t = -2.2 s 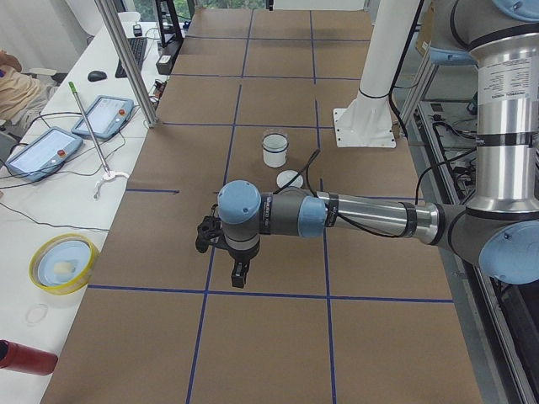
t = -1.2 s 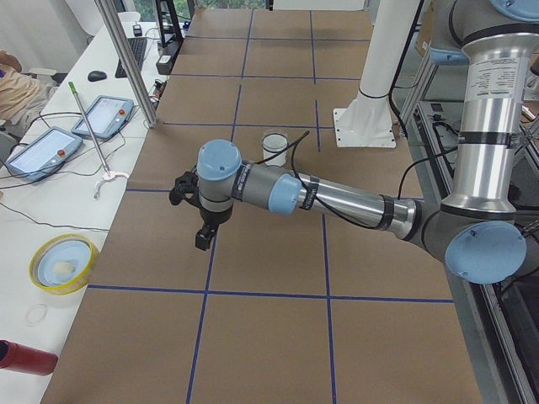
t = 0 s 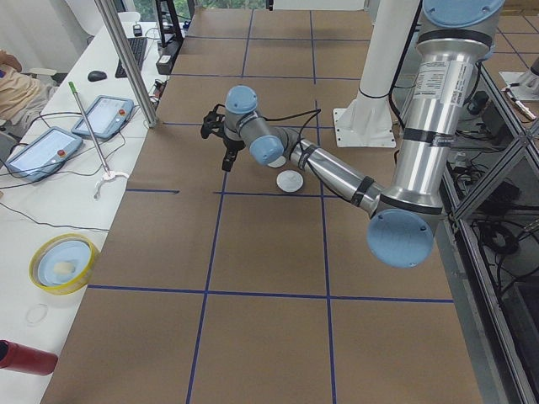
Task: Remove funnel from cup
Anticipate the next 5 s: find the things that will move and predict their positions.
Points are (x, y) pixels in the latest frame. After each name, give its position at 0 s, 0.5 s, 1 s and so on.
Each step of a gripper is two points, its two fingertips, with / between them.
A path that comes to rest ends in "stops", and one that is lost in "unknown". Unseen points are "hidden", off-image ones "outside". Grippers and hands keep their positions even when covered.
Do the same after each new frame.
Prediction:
clear glass funnel: hidden (275, 140) (275, 140) (275, 140) (271, 136) (263, 126) (254, 116) (237, 131) (218, 148) (202, 162) (203, 161)
robot's left gripper: (229, 170)/(237, 149) (256, 141)/(258, 122) (272, 136)/(271, 121) (275, 137)/(274, 124) (275, 132)/(275, 130) (277, 121)/(277, 120) (252, 104)/(252, 104) (214, 118)/(214, 117) (197, 145)/(197, 144) (197, 153)/(196, 152) (201, 148)/(195, 135)

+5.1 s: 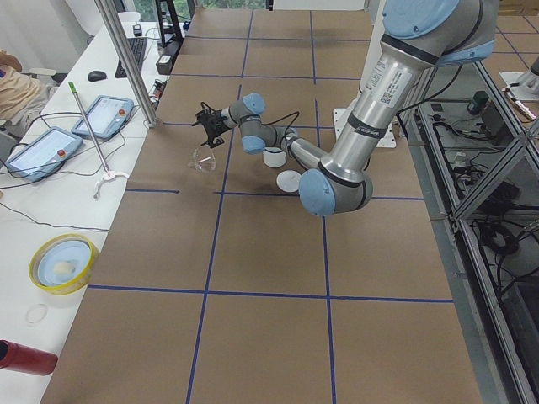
robot's left gripper: (202, 145)/(195, 129) (209, 143)/(201, 122) (225, 143)/(223, 122) (251, 142)/(252, 123) (282, 162)/(283, 145) (289, 176)/(290, 161) (288, 179)/(289, 166) (288, 180)/(289, 168) (288, 181)/(289, 170) stops

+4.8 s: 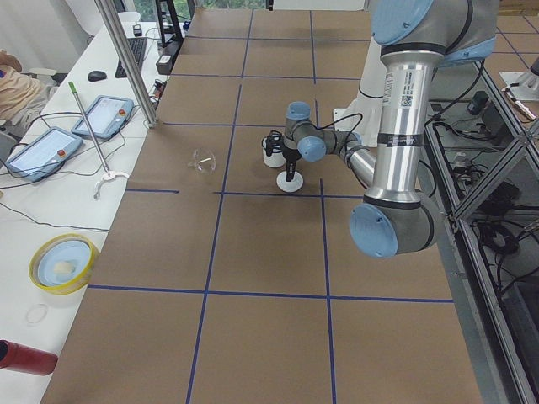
white round lid: (290, 181) (290, 181) (290, 181) (289, 177) (288, 173) (283, 158) (275, 137) stops
robot's left gripper: (290, 182)/(290, 172) (290, 181)/(290, 173) (290, 181)/(291, 173) (291, 181)/(291, 173) (290, 175)/(291, 169) (285, 158)/(286, 152) (276, 134)/(276, 128) (277, 135)/(276, 129) stops

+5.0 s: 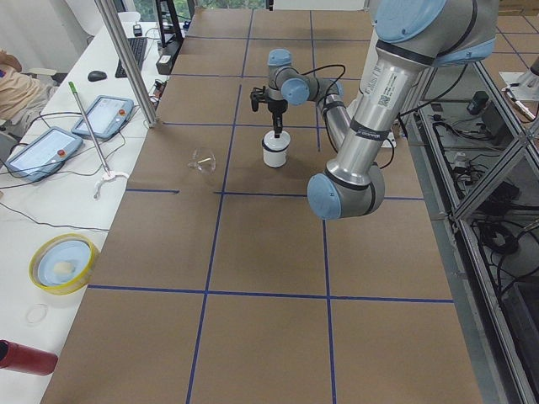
robot's left gripper: (278, 138)/(277, 133) (278, 139)/(277, 134) (278, 140)/(277, 134) (277, 139)/(277, 134) (278, 142)/(277, 128) (272, 142)/(274, 126) (248, 171)/(257, 153) (242, 241)/(250, 217) (250, 286)/(256, 257) (252, 293)/(259, 263) (253, 295)/(259, 264)

